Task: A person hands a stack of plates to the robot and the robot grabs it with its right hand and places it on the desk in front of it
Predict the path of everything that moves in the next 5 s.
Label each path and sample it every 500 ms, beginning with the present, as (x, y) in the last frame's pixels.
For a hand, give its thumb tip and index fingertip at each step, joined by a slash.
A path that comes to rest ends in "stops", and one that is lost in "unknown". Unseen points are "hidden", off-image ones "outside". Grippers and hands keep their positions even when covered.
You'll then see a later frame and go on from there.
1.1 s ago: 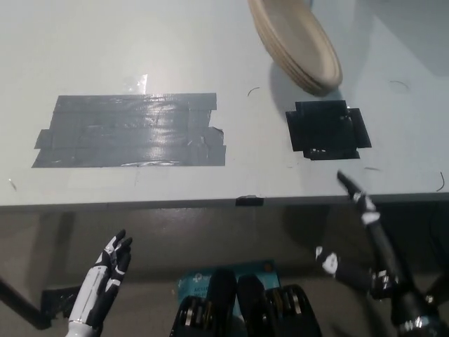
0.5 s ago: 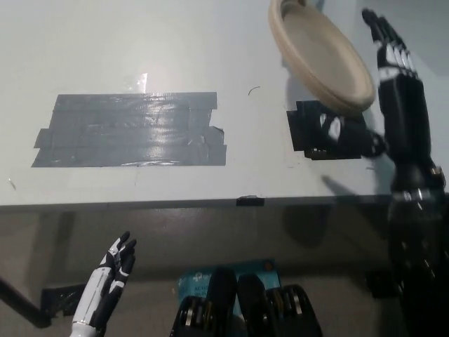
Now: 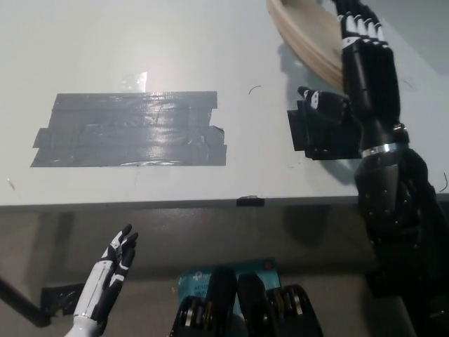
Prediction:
stack of beige plates: (319, 37) (313, 51) (322, 49) (356, 14) (350, 42) (348, 98) (332, 110) (325, 115) (324, 117) stops
left robot hand: (134, 244)/(137, 234) (135, 245)/(137, 231) (136, 245)/(138, 230) (137, 243)/(139, 227) (139, 245)/(138, 228) (139, 246)/(139, 229) (143, 247)/(139, 229) (146, 248)/(139, 231) (144, 248)/(139, 231) (138, 250)/(139, 233) (139, 255)/(142, 235)
right robot hand: (300, 90)/(332, 0) (316, 89)/(328, 4) (325, 75)/(342, 44) (338, 27)/(362, 11) (343, 55)/(366, 42) (342, 122)/(351, 107) (314, 142)/(320, 104) (300, 153)/(303, 81) (304, 167)/(303, 86) (303, 208)/(307, 114) (312, 264)/(332, 165)
human hand: outside (276, 18)/(255, 24) (284, 22)/(267, 36) outside outside outside outside outside outside outside outside

